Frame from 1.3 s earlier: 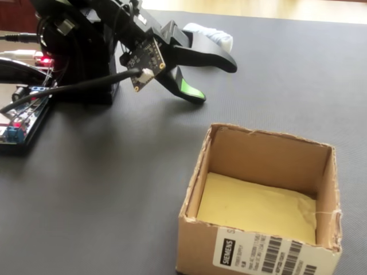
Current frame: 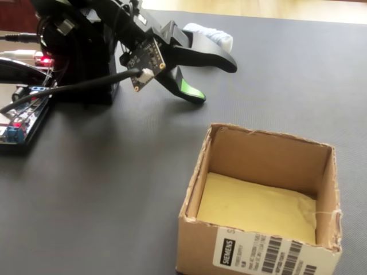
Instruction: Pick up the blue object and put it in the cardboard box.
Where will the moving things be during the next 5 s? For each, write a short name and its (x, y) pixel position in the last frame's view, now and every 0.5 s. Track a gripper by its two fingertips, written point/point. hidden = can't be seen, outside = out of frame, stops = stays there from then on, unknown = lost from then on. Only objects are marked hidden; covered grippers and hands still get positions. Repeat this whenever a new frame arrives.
light blue yarn spool: (208, 42) (208, 42) (208, 42) (208, 42) (208, 42) (208, 42) (210, 41) (215, 39) (224, 45) (247, 48) (276, 50)
black robot gripper: (204, 101)/(235, 70) (204, 101)/(235, 70) (202, 92)/(231, 59) (197, 78)/(225, 44) (192, 68)/(220, 38) (186, 58)/(216, 32) (188, 56)/(218, 30) (198, 54)/(225, 31) (211, 57)/(235, 36) (234, 61)/(261, 38) (262, 67)/(295, 41)

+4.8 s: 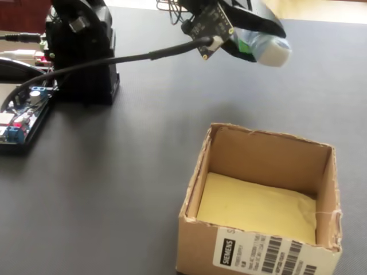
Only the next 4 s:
light blue yarn spool: (265, 46) (288, 54) (281, 117) (273, 179) (247, 192) stops
black robot gripper: (255, 61)/(284, 36) (271, 73)/(308, 46) (262, 112)/(293, 87) (253, 151)/(279, 128) (268, 113)/(294, 74) (277, 60)/(303, 15) (230, 86)/(259, 52) (209, 98)/(239, 69) (205, 101)/(235, 72)

